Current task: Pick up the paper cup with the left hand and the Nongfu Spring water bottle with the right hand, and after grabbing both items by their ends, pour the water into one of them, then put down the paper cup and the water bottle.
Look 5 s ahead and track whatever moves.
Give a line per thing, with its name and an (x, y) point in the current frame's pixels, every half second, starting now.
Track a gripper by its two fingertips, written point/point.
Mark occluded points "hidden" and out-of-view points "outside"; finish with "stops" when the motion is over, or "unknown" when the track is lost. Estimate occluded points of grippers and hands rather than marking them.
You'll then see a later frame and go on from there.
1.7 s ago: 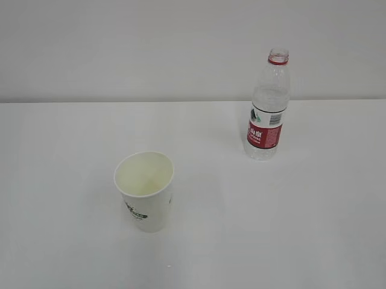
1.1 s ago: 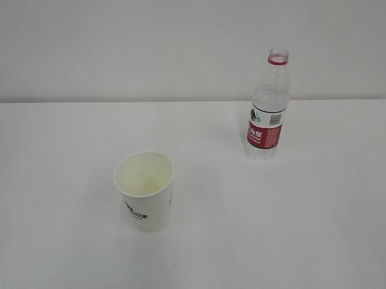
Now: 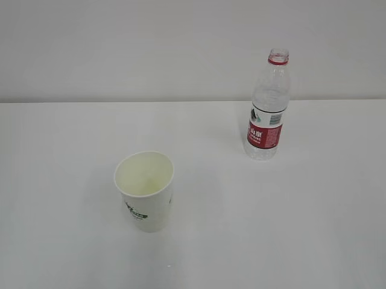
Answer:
robot's left gripper: outside outside outside outside outside outside outside outside outside/(17, 203) (15, 211)/(40, 220) (36, 178)/(59, 191)
robot's right gripper: outside outside outside outside outside outside (382, 55)/outside (349, 102)/outside (332, 161)/(366, 152) (330, 179)/(363, 171) (330, 179)/(363, 170)

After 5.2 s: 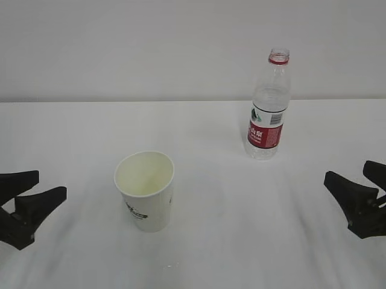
clear water bottle with red label: (268, 107) (268, 107) (268, 107) (268, 107) (268, 107) (268, 106) (269, 106) (265, 107) (263, 108) (266, 108) (276, 99)
robot's left gripper: (41, 180)/(63, 194) (52, 186)/(72, 206) (52, 186)/(77, 212) (53, 187)/(77, 212) (55, 189)/(79, 214) (56, 189)/(78, 214) (56, 189)/(78, 214) (56, 190)/(78, 214) (56, 190)/(78, 214) (58, 191)/(79, 215) (59, 191)/(80, 217)
robot's right gripper: (331, 179)/(364, 169) (326, 175)/(359, 158) (299, 170)/(327, 155) (287, 150)/(313, 137) (273, 138)/(296, 124) (261, 134)/(285, 120) (247, 129)/(269, 115) (243, 129)/(260, 117) (243, 129)/(259, 116) (245, 130)/(262, 116) (251, 122)/(269, 108)

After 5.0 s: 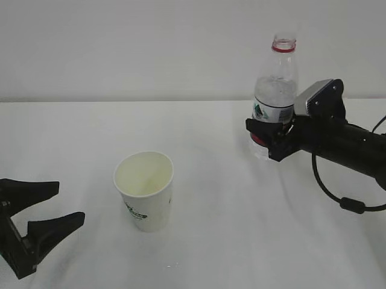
white paper cup: (145, 190) (145, 190) (145, 190) (145, 190) (146, 190) (147, 190) (148, 189) (148, 189) (150, 188) (149, 177) (149, 167)
clear water bottle with red label: (274, 99) (290, 97) (306, 94) (309, 95) (307, 97) (305, 100) (303, 103) (302, 105) (302, 107) stops
robot's left gripper: (59, 191)/(80, 217) (58, 191)/(80, 217) (64, 201)/(87, 230) (81, 195)/(99, 225) (95, 186)/(110, 216) (121, 184)/(131, 217) (135, 190)/(145, 225) (156, 189)/(166, 224) (161, 191)/(170, 220) (164, 190)/(172, 218) (167, 169)/(173, 199)
robot's right gripper: (251, 123)/(268, 108) (261, 123)/(280, 107) (273, 126)/(294, 108) (273, 126)/(294, 109) (272, 127)/(293, 109) (270, 132)/(291, 113) (270, 137)/(290, 118) (270, 138)/(290, 119) (270, 139)/(290, 120) stops

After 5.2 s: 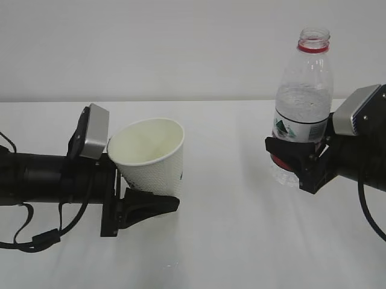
white paper cup: (148, 163) (176, 186) (203, 209) (213, 211) (217, 208) (221, 201) (222, 186) (223, 172) (223, 165) (221, 156) (217, 143)
clear water bottle with red label: (302, 110) (298, 114) (295, 118) (292, 109) (289, 96) (286, 86) (285, 79) (283, 71) (281, 70) (281, 70) (282, 50)
robot's left gripper: (168, 167)/(173, 198) (179, 183)/(179, 219) (222, 215)/(221, 263) (227, 208)/(229, 255) (228, 209)/(231, 256) (236, 199)/(243, 245) (227, 194)/(237, 234) (224, 182)/(236, 218) (228, 171)/(241, 205) (224, 167)/(239, 200) (219, 146)/(236, 178)
robot's right gripper: (270, 142)/(290, 123) (267, 147)/(286, 127) (265, 153)/(282, 131) (264, 152)/(281, 128) (264, 129)/(278, 100) (264, 126)/(277, 94) (267, 124)/(278, 89) (270, 102)/(280, 66) (274, 99)/(282, 63) (276, 96)/(283, 60) (278, 70)/(286, 32)

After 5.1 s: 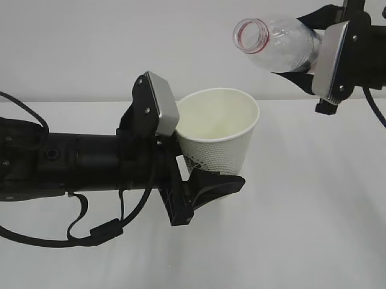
white paper cup: (216, 139) (218, 137) (223, 141) (227, 144) (227, 143) stops
clear water bottle with red label: (283, 44) (284, 30) (283, 34) (282, 37) (282, 39) stops
robot's left gripper: (218, 146)/(235, 177) (224, 146)/(241, 178) (229, 148)/(246, 180) (231, 152)/(246, 186) (229, 152)/(245, 186) (228, 147)/(245, 179) stops
robot's right gripper: (278, 67)/(286, 28) (278, 53)/(286, 13) (278, 53)/(285, 13) (279, 53)/(285, 13) (280, 51)/(285, 12) (281, 50)/(285, 11) stops

